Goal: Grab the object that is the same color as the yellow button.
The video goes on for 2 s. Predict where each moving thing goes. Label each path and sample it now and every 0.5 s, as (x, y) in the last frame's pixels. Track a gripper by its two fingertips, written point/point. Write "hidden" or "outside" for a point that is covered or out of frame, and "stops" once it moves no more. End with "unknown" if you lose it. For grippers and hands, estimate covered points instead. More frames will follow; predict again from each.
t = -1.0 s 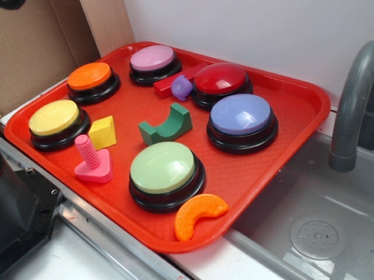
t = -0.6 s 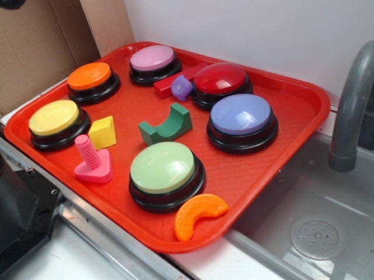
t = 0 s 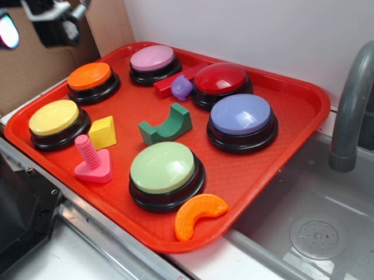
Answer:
robot's right gripper: (18, 51)/(67, 48) (56, 102)/(106, 86) (77, 127)/(119, 109) (89, 143)/(128, 124) (98, 143)/(129, 129)

